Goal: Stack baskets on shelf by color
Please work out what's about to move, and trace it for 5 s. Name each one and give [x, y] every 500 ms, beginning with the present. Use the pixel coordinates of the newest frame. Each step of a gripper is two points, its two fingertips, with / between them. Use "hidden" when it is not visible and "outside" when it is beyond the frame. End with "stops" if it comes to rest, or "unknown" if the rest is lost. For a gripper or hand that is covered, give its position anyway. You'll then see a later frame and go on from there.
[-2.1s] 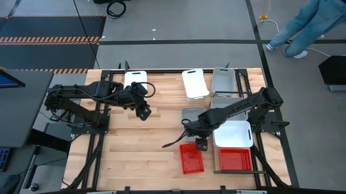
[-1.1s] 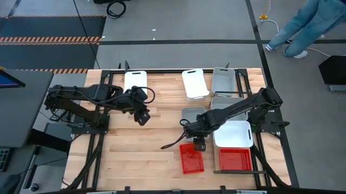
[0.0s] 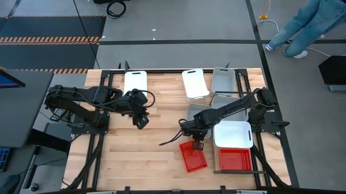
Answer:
gray plastic basket: [199, 121] [194, 114] [214, 109] [223, 108] [230, 109] [236, 109] [233, 108] [233, 108] [233, 110] stops
robot's left gripper: [146, 110]/[149, 114] [147, 109]/[149, 113] [148, 108]/[150, 113] [149, 113]/[151, 118] [148, 119]/[149, 124] [148, 119]/[149, 124] [149, 119]/[150, 124] [149, 119]/[149, 124] [148, 119]/[149, 124] [148, 119]/[149, 124] [149, 106]/[152, 110]
robot's right gripper: [197, 139]/[197, 138] [189, 125]/[190, 125] [203, 111]/[203, 110] [207, 109]/[207, 109] [217, 108]/[217, 108] [221, 106]/[221, 106] [219, 105]/[219, 105] [220, 103]/[222, 103] [217, 106]/[222, 105] [213, 110]/[218, 109] [211, 105]/[216, 103]

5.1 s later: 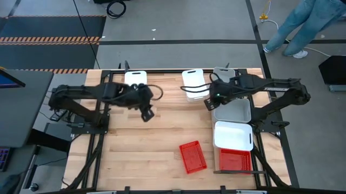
white plastic basket: [136, 86] [136, 86] [136, 86] [139, 87] [154, 91] [169, 94] [183, 103] [188, 118] [188, 123] stops
robot's left gripper: [150, 102]/[152, 106] [148, 98]/[150, 102] [133, 95]/[134, 101] [132, 100]/[133, 107] [138, 104]/[138, 104] [151, 103]/[151, 103] [165, 115]/[165, 115] [168, 125]/[168, 125] stops
robot's right gripper: [210, 103]/[215, 101] [198, 107]/[201, 103] [200, 103]/[204, 100] [200, 105]/[204, 102] [201, 111]/[204, 108] [210, 106]/[214, 103] [228, 102]/[232, 101] [216, 105]/[220, 104] [198, 112]/[202, 111] [199, 111]/[203, 110] [201, 113]/[204, 112]

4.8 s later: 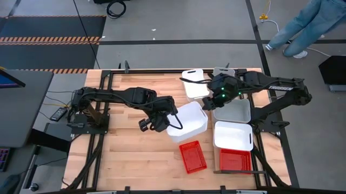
white plastic basket: [187, 122] [188, 121] [190, 118] [195, 114] [208, 110] [221, 111] [224, 120] [226, 124] [229, 129] [234, 133] [235, 131]
robot's left gripper: [165, 125]/[165, 125] [166, 125]/[166, 125] [168, 119]/[168, 119] [171, 111]/[169, 115] [169, 97]/[168, 107] [176, 88]/[178, 96] [178, 92]/[179, 99] [178, 93]/[179, 99] [178, 92]/[179, 99] [178, 93]/[180, 100] [178, 97]/[180, 103]
robot's right gripper: [202, 110]/[206, 108] [199, 117]/[203, 115] [204, 116]/[204, 116] [208, 114]/[208, 114] [224, 107]/[224, 107] [236, 111]/[236, 111] [238, 120]/[239, 119] [241, 123]/[242, 123] [249, 132]/[249, 132] [252, 134]/[253, 133] [253, 130]/[254, 130]

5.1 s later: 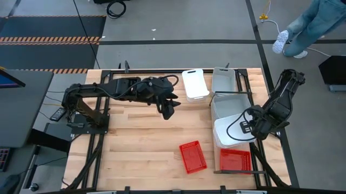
robot's left gripper: [178, 98]/[180, 104] [179, 100]/[181, 106] [179, 97]/[182, 103] [179, 96]/[182, 103] [180, 94]/[183, 101] [192, 96]/[197, 100] [202, 106]/[207, 109] [194, 92]/[197, 97] [183, 82]/[185, 88] [173, 89]/[175, 95] [172, 96]/[173, 102]
robot's right gripper: [253, 129]/[254, 129] [250, 128]/[253, 128] [249, 134]/[252, 133] [248, 131]/[251, 130] [232, 111]/[234, 111] [232, 106]/[237, 104] [231, 100]/[239, 98] [221, 110]/[229, 106] [216, 117]/[223, 112] [213, 120]/[220, 115] [208, 118]/[216, 116]

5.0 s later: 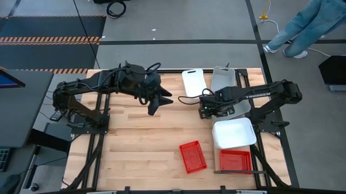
robot's left gripper: [172, 96]/[173, 102] [172, 96]/[173, 102] [172, 97]/[172, 104] [172, 101]/[171, 108] [171, 103]/[170, 110] [170, 102]/[169, 109] [171, 94]/[171, 101] [171, 87]/[173, 93] [188, 95]/[190, 103] [187, 92]/[188, 100] [191, 93]/[192, 101]
robot's right gripper: [208, 118]/[216, 116] [206, 115]/[214, 116] [206, 113]/[213, 114] [208, 111]/[211, 112] [215, 111]/[216, 111] [214, 111]/[215, 112] [214, 112]/[215, 112] [213, 111]/[218, 109] [213, 105]/[220, 102] [215, 102]/[222, 100] [213, 99]/[219, 99]

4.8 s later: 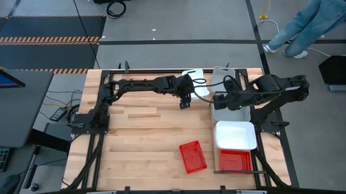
white plastic basket: [195, 85] [194, 84] [190, 86] [188, 88] [186, 90] [184, 92] stops
robot's left gripper: [189, 92]/[190, 100] [190, 95]/[191, 103] [188, 98]/[189, 105] [186, 99]/[187, 106] [180, 104]/[181, 110] [186, 96]/[188, 102] [187, 115]/[189, 121] [179, 135]/[180, 141] [170, 149]/[170, 156] [159, 165]/[158, 172] [163, 164]/[162, 172]
robot's right gripper: [215, 102]/[221, 101] [210, 100]/[216, 99] [209, 98]/[215, 98] [209, 101]/[215, 100] [212, 114]/[217, 111] [210, 115]/[214, 109] [208, 125]/[210, 118] [206, 158]/[205, 149] [201, 175]/[200, 167] [200, 177]/[199, 168] [199, 174]/[198, 165]

